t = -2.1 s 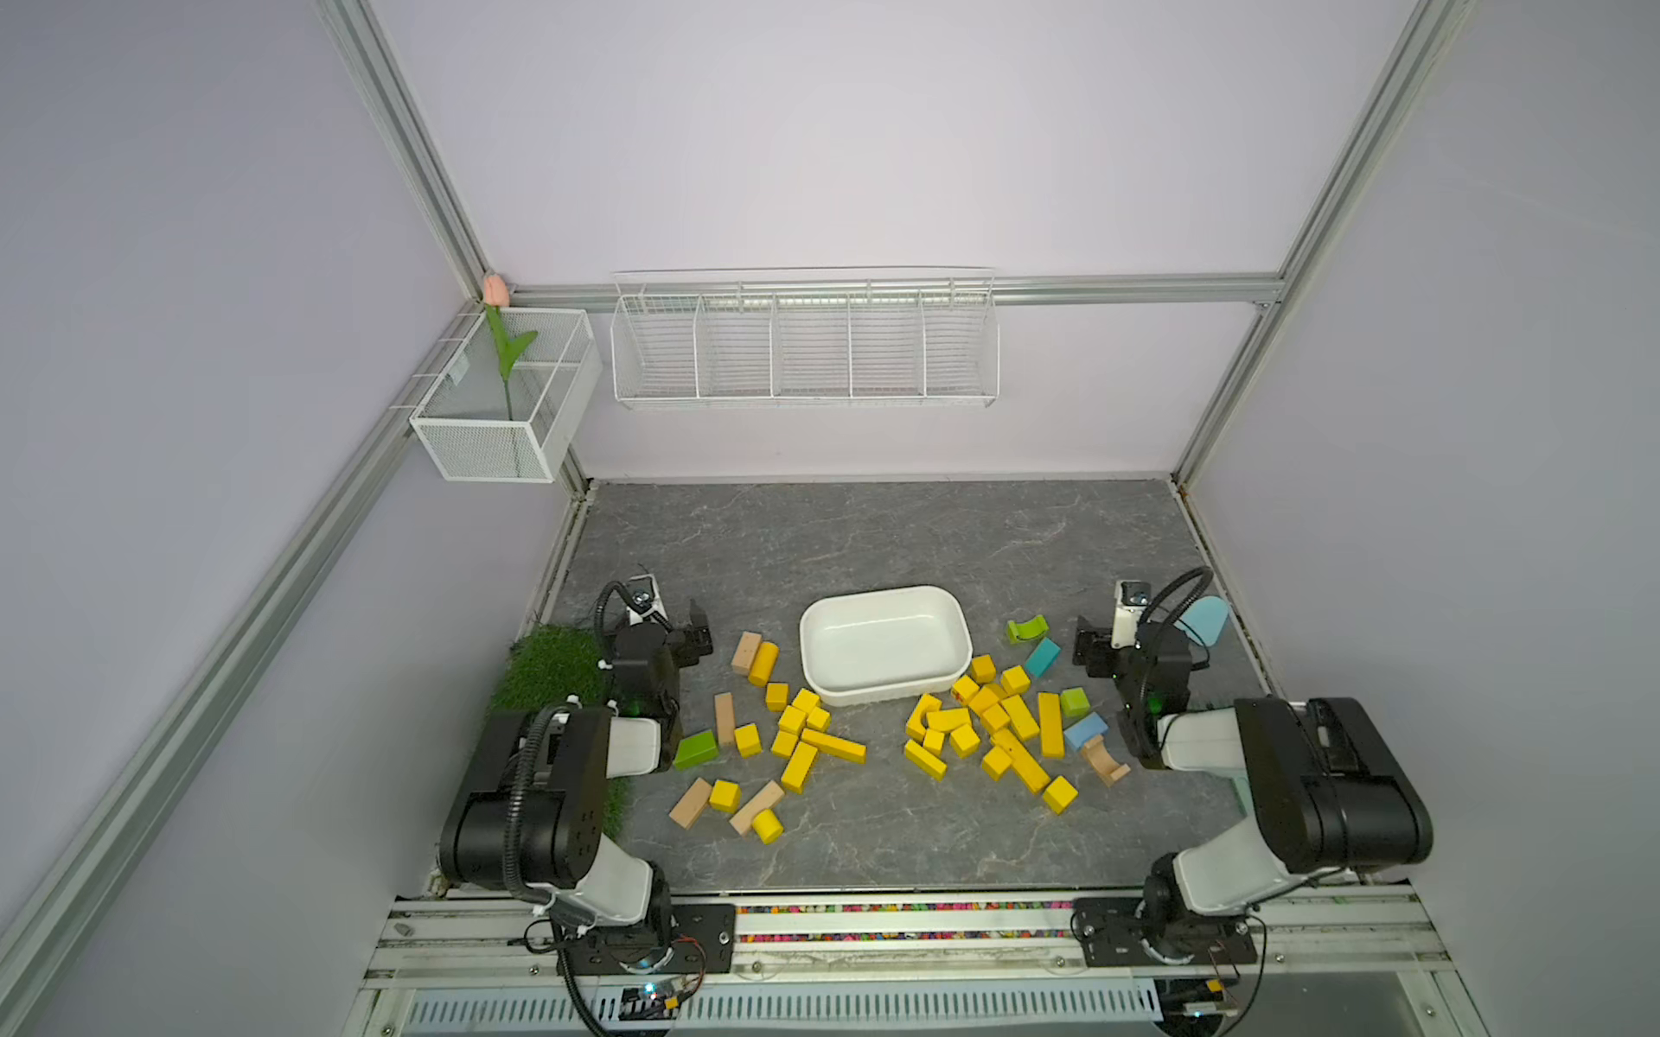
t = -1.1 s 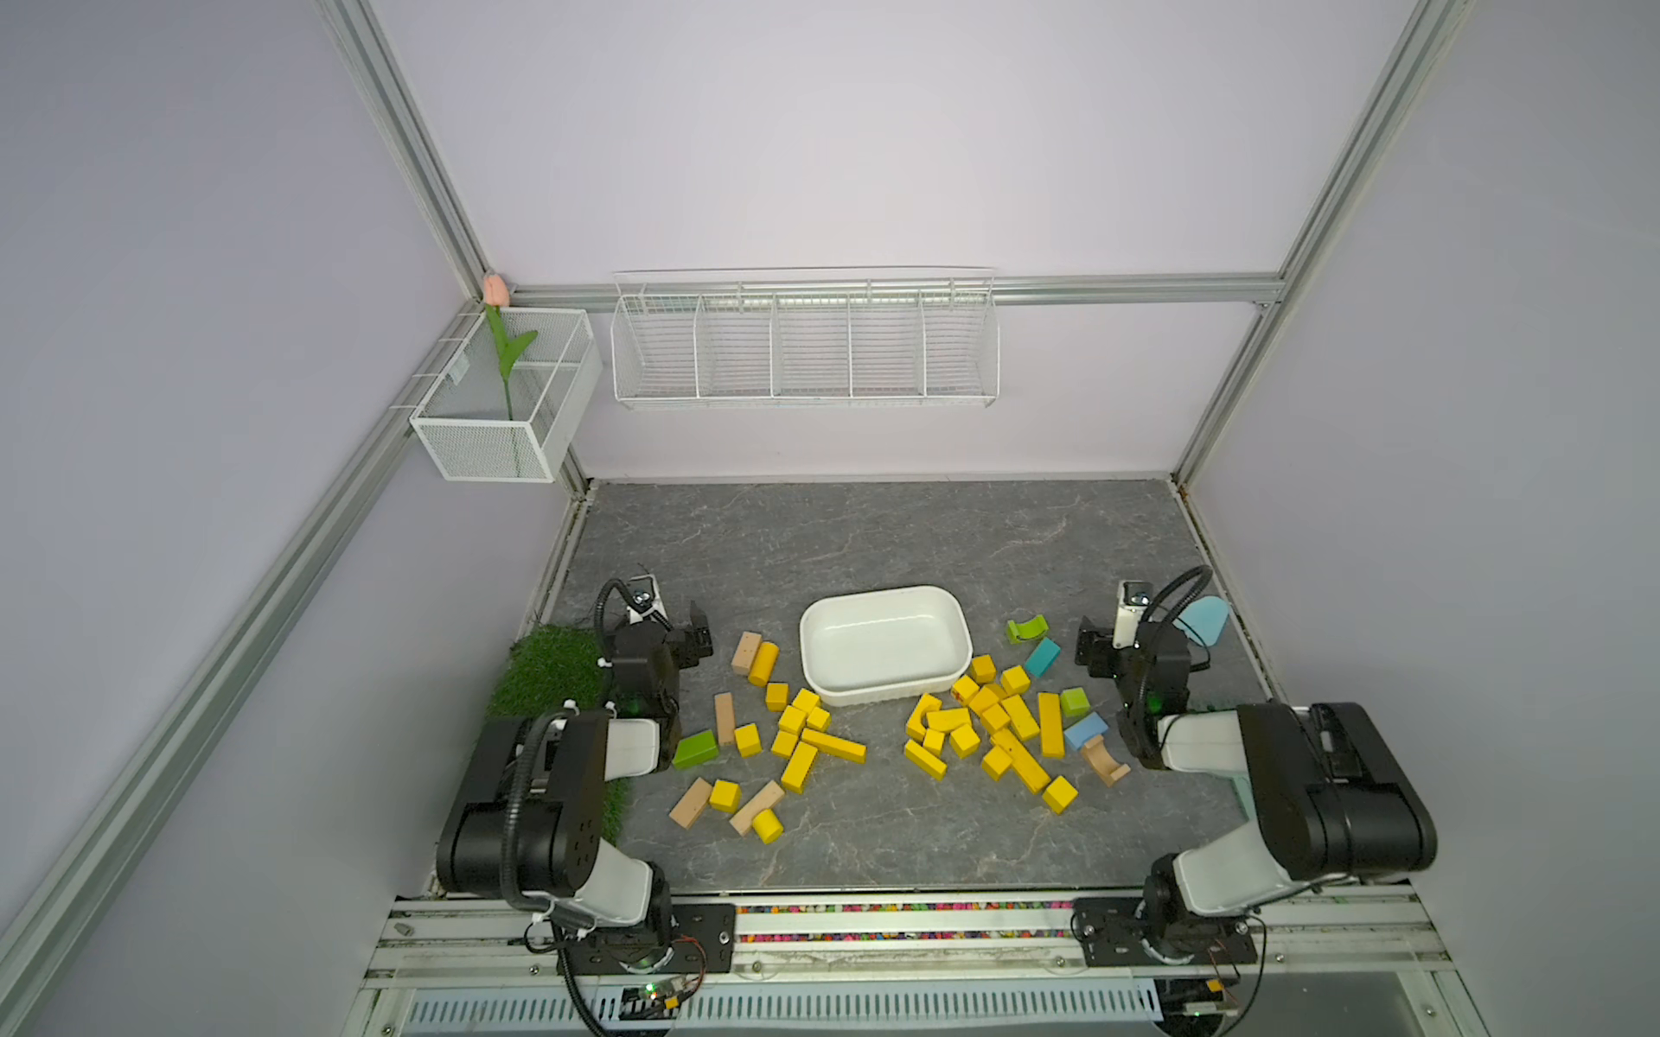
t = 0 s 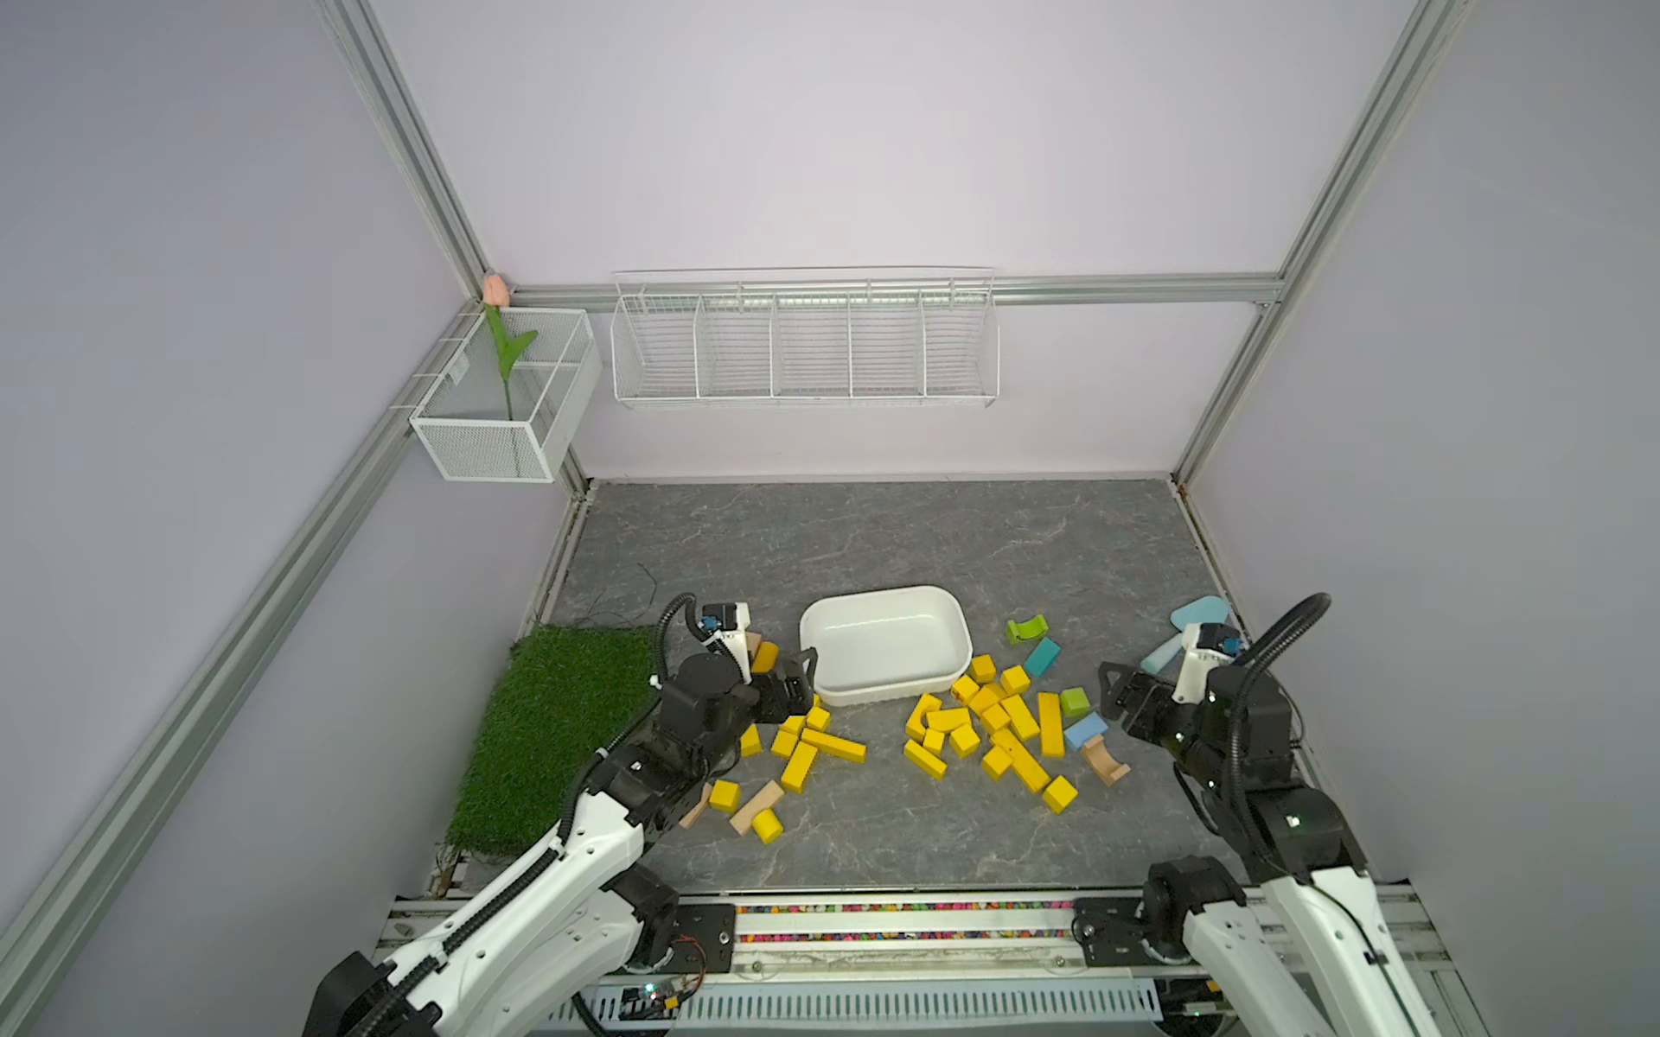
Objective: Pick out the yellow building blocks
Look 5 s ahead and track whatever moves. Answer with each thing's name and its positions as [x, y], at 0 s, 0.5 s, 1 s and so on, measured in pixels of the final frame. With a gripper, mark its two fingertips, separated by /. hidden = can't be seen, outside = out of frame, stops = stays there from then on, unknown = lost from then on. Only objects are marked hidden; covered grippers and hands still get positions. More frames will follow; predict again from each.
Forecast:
small yellow cube: [747, 739] [747, 739] [747, 739] [747, 739] [748, 740] [749, 741] [750, 741] [752, 741] [757, 739] [769, 682] [796, 637]
robot's left gripper: [751, 656]/[813, 654] [750, 665]/[808, 663] [727, 666]/[776, 649] [720, 676]/[761, 653] [719, 712]/[765, 686] [727, 741]/[765, 723] [737, 737]/[767, 723] [741, 741]/[769, 728] [747, 737]/[767, 728] [749, 709]/[768, 702] [797, 618]/[816, 614]
robot's right gripper: [1104, 665]/[1157, 686] [1061, 698]/[1108, 723] [1040, 714]/[1080, 740] stops

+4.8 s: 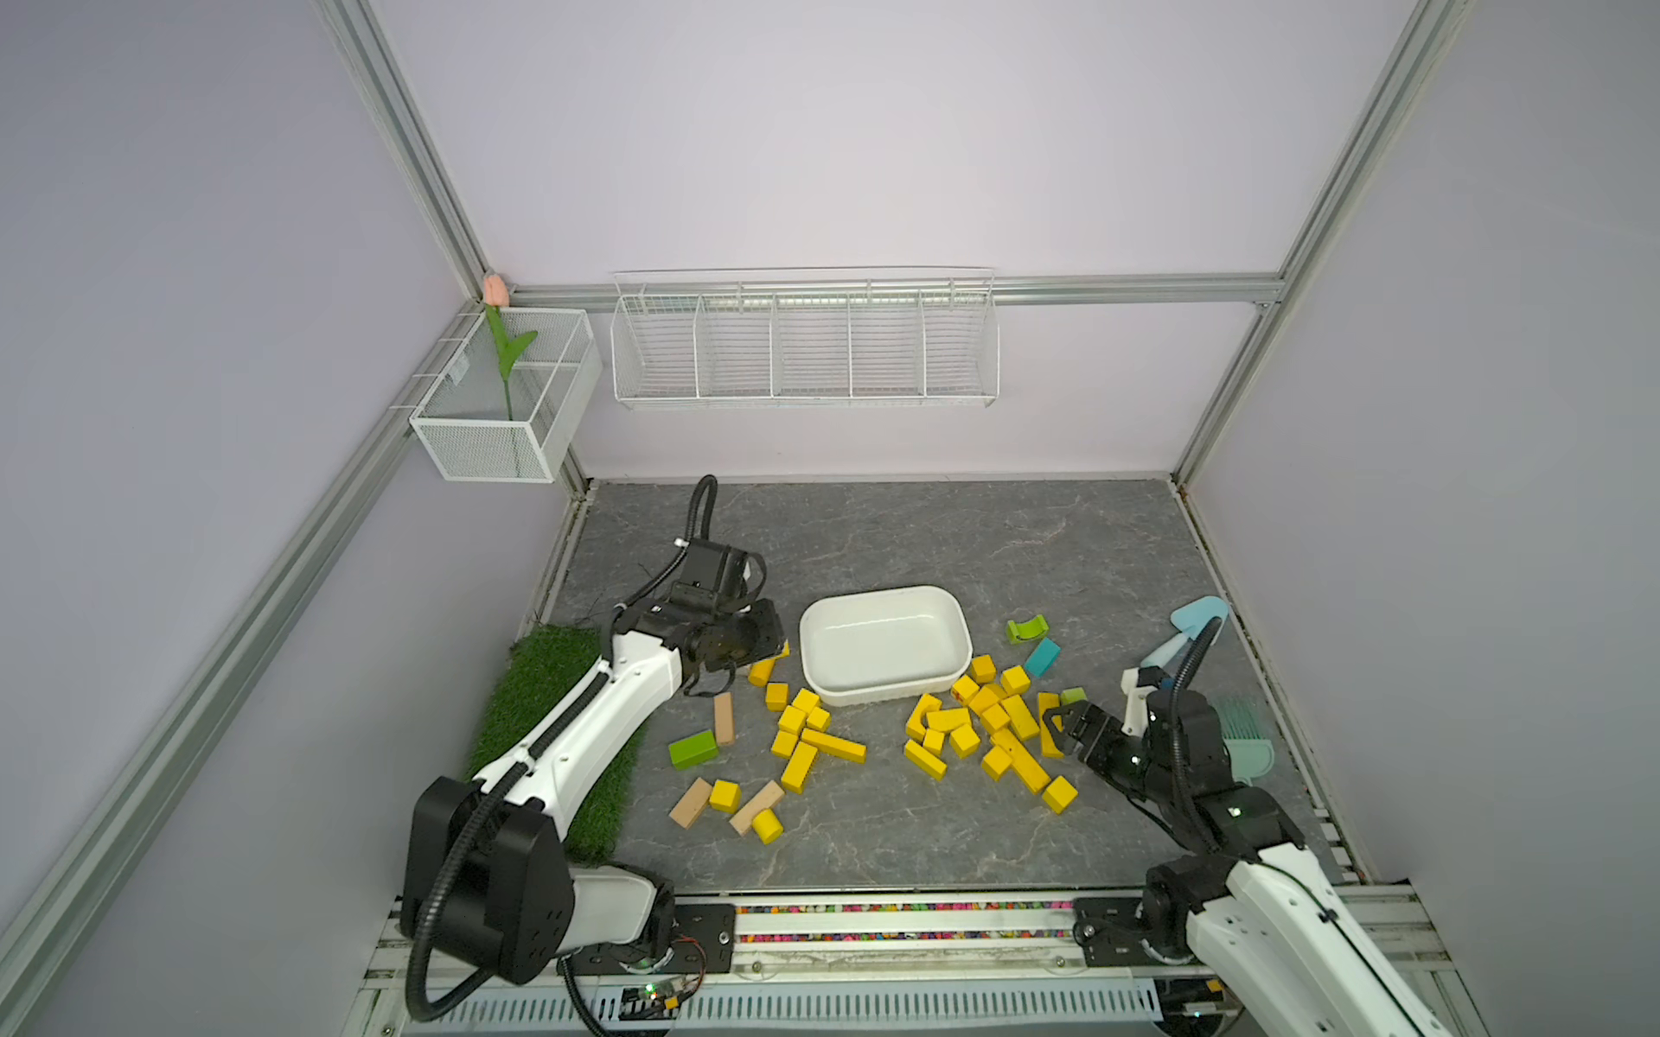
small yellow cube: [776, 648] [827, 620] [837, 618] stops
robot's left gripper: [767, 642]/[785, 636] [830, 607]/[849, 604] [827, 618]/[845, 616] [826, 625]/[844, 624] [831, 617]/[849, 615] [830, 613]/[853, 610] [811, 593]/[837, 590] [769, 703]/[795, 697] [741, 754]/[770, 739] [718, 780]/[749, 759] [701, 812]/[733, 785]

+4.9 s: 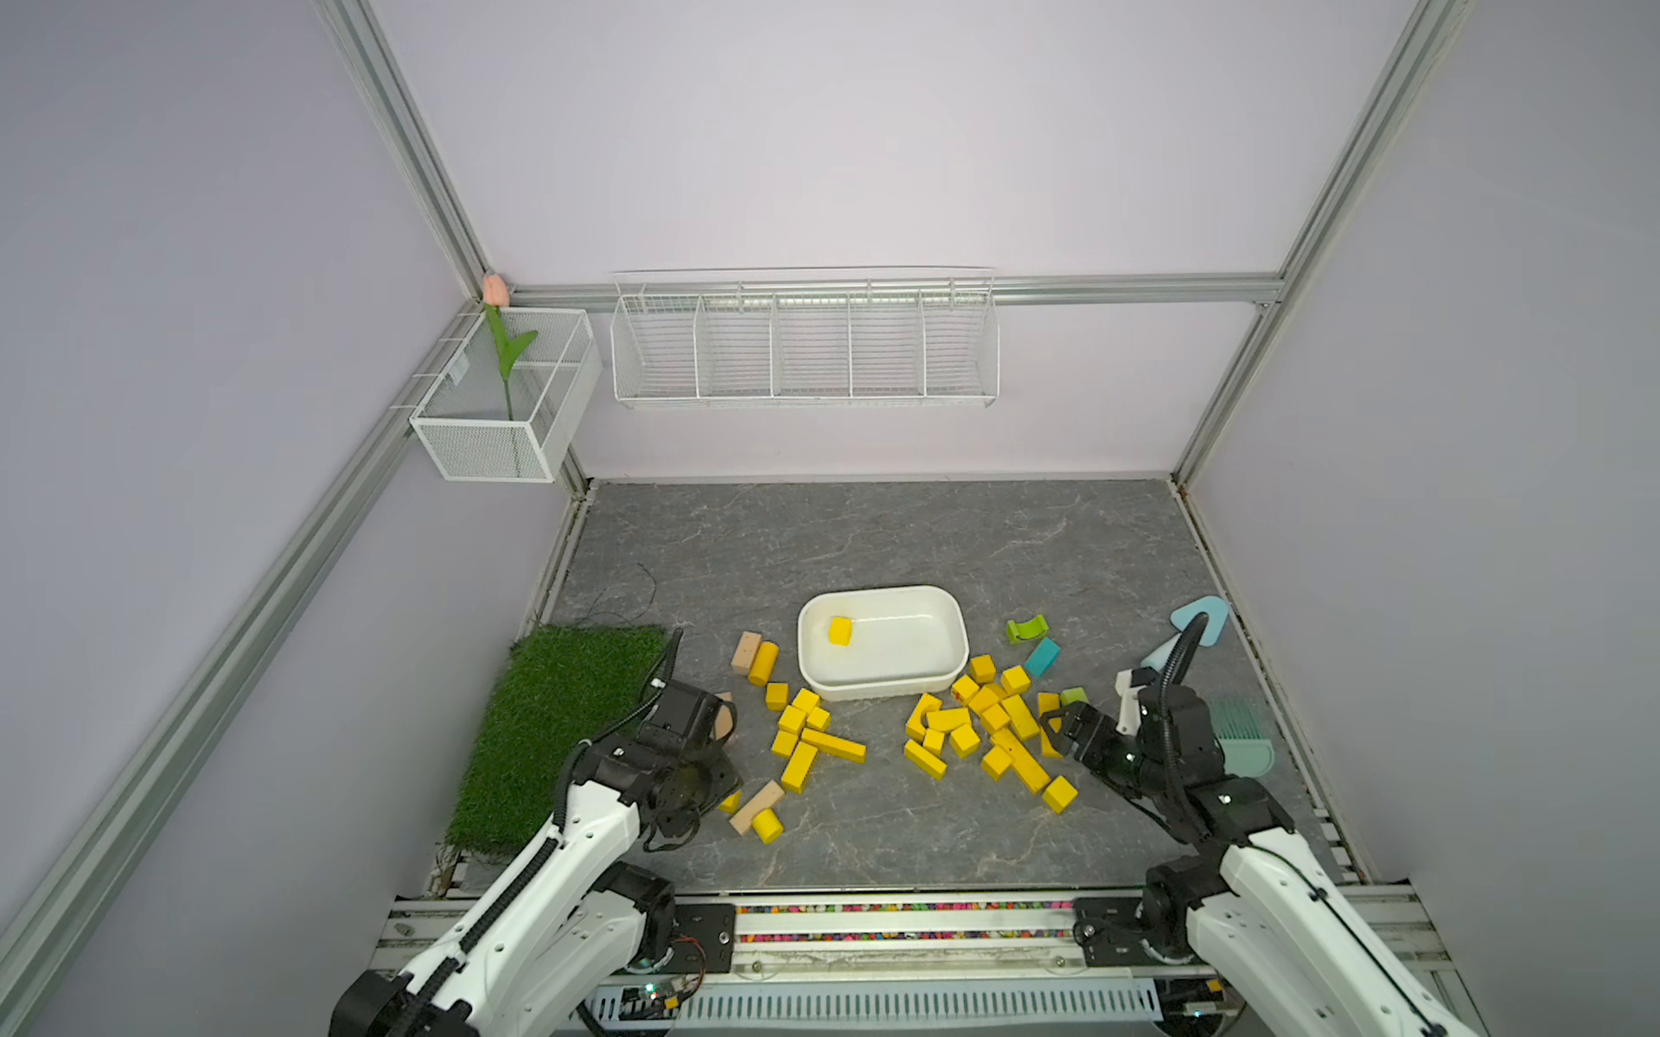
small yellow cube: [729, 798] [731, 796] [736, 796] [741, 792] hidden hidden hidden [884, 625] [878, 623] [864, 630] [853, 630]
robot's left gripper: [700, 806]/[733, 779] [709, 795]/[741, 770] [717, 798]/[749, 775] [731, 789]/[760, 771] [734, 792]/[758, 779] [739, 776]/[757, 765] [769, 711]/[788, 704] [862, 622]/[881, 623] [874, 624]/[892, 627] [863, 627]/[881, 631] [851, 629]/[869, 634]

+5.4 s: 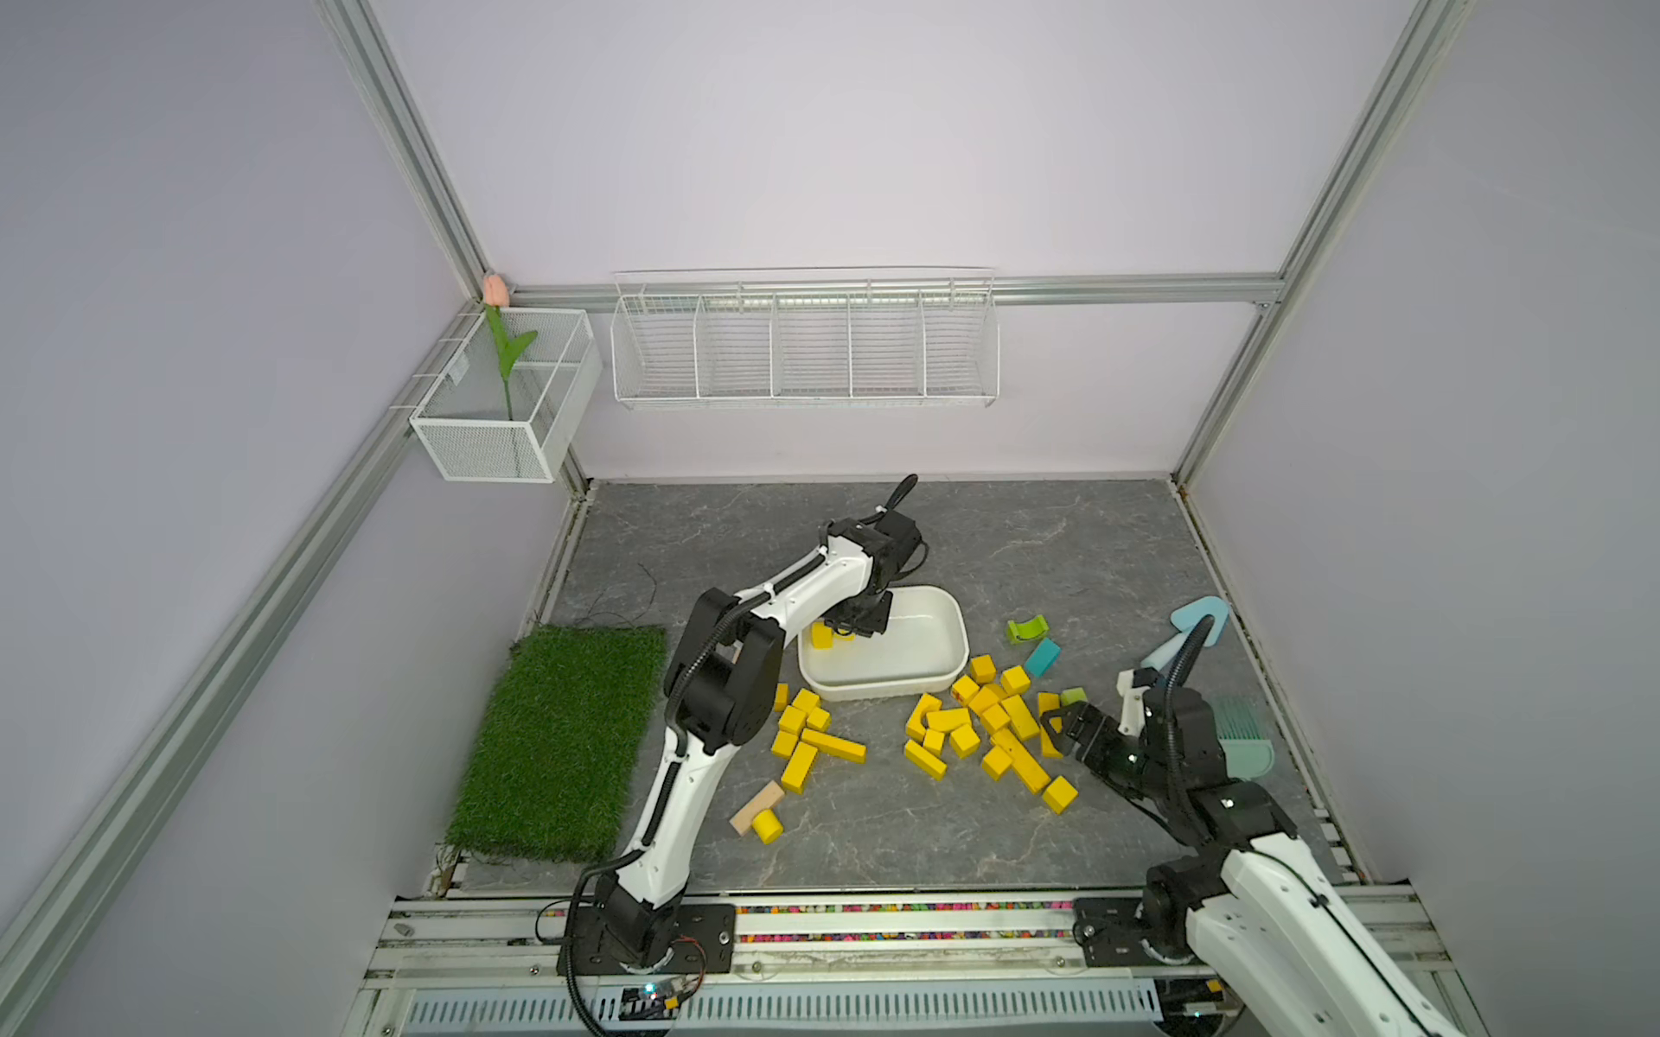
robot's left gripper: [841, 624]/[859, 629] [840, 621]/[861, 626] [840, 612]/[863, 617] [817, 603]/[847, 605] [779, 679]/[813, 682] [759, 663]/[791, 661] stops
robot's right gripper: [1044, 715]/[1083, 744] [1044, 716]/[1082, 745] [1044, 715]/[1082, 745] [1044, 715]/[1083, 744] [1036, 722]/[1078, 754] [1038, 747]/[1078, 773] [1030, 782]/[1074, 807] [1036, 771]/[1073, 792] [1040, 770]/[1068, 784] [1061, 743]/[1086, 750] [1043, 758]/[1067, 760]

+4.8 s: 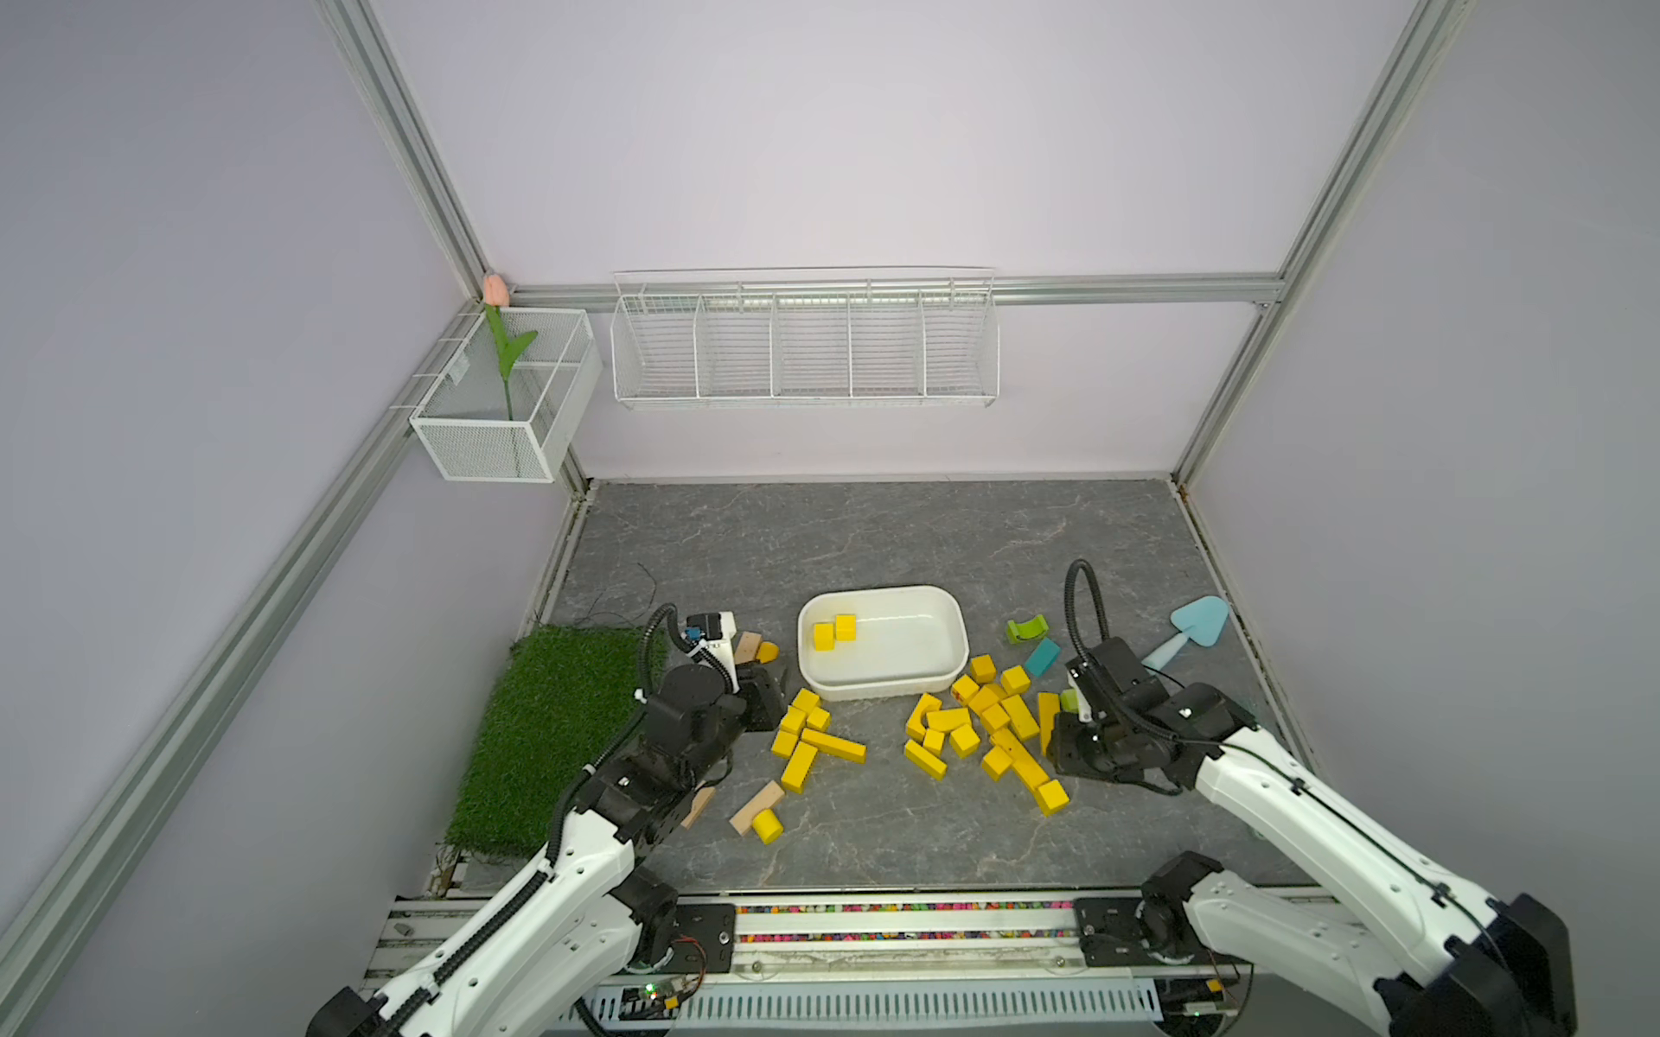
small yellow cube: [1050, 796] [1050, 796] [1050, 796] [1048, 801] [1045, 804] hidden hidden hidden hidden [879, 638] [865, 635]
robot's right gripper: [1050, 751]/[1075, 755] [1041, 769]/[1068, 771] [1033, 776]/[1064, 777] [1030, 785]/[1058, 786] [1035, 800]/[1066, 800] [1040, 800]/[1063, 801] [1039, 784]/[1060, 784] [984, 671]/[1004, 669] [913, 649]/[931, 647] [869, 634]/[887, 633] [856, 629]/[873, 629]

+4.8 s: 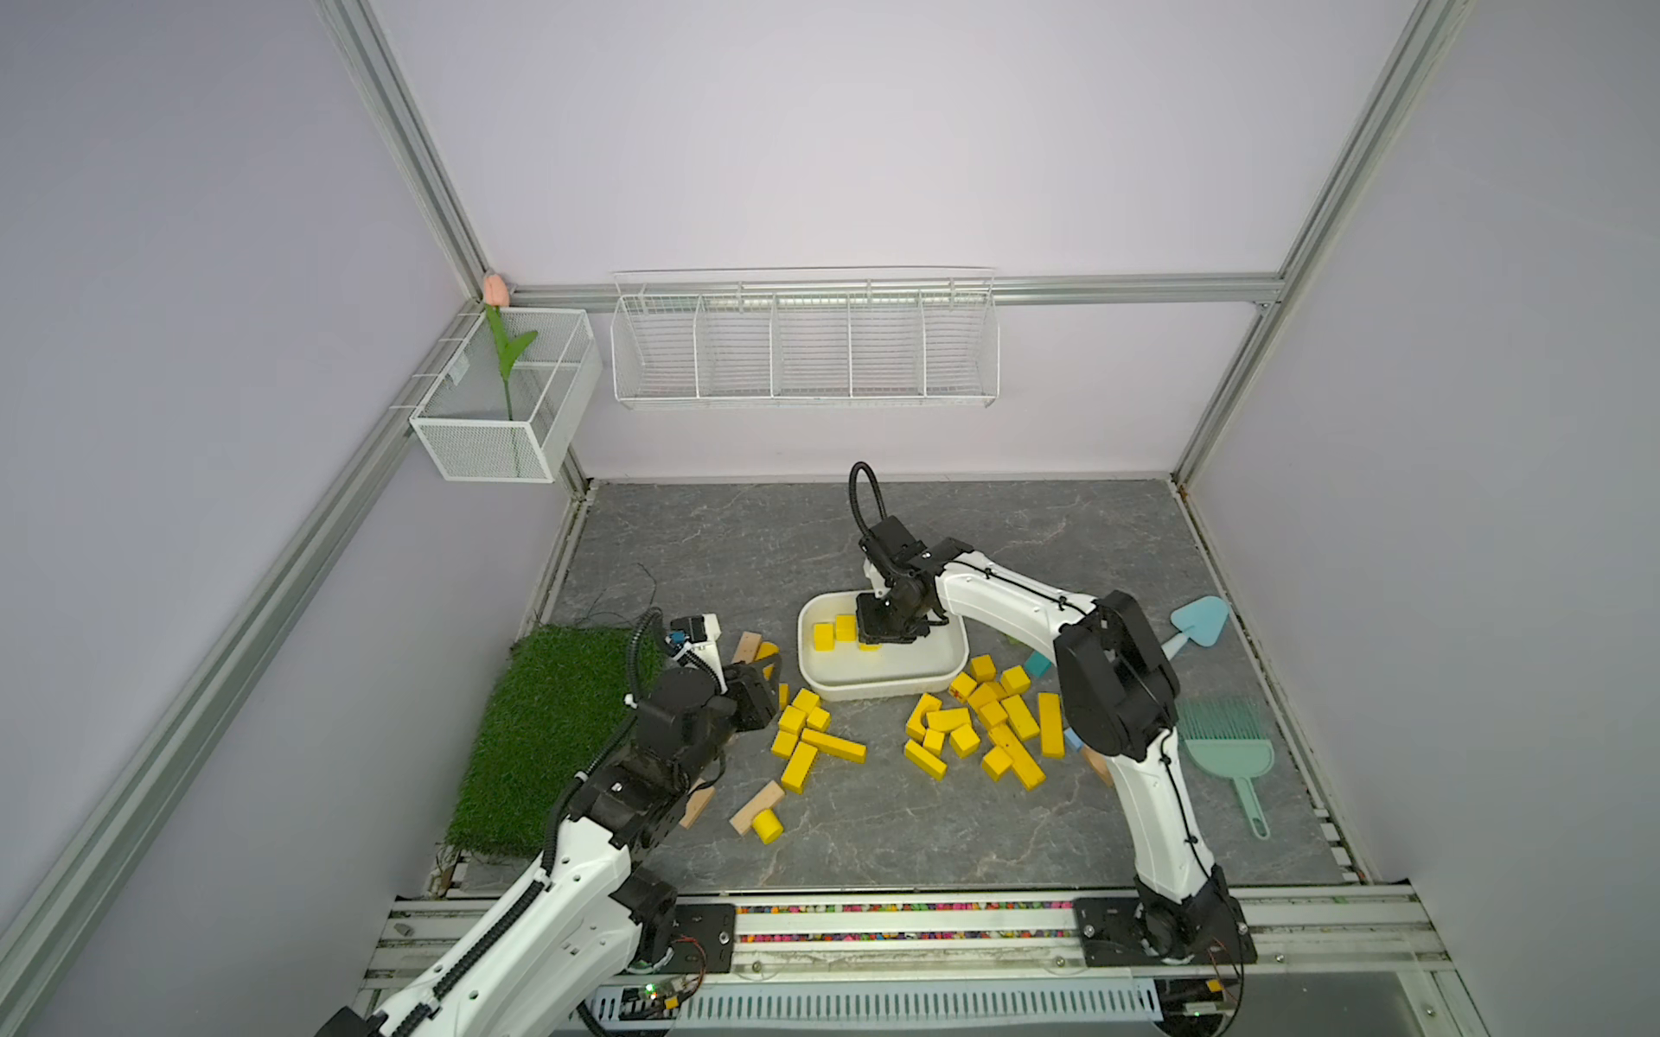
robot's right gripper: [859, 633]/[876, 633] [852, 623]/[869, 623] [849, 624]/[866, 624] [841, 623]/[863, 623] [835, 619]/[857, 620] [852, 623]/[873, 623] [935, 647]/[958, 646] [997, 666]/[1026, 665] [1003, 667]/[1034, 666] [999, 679]/[1029, 680] [1002, 679]/[1024, 681]

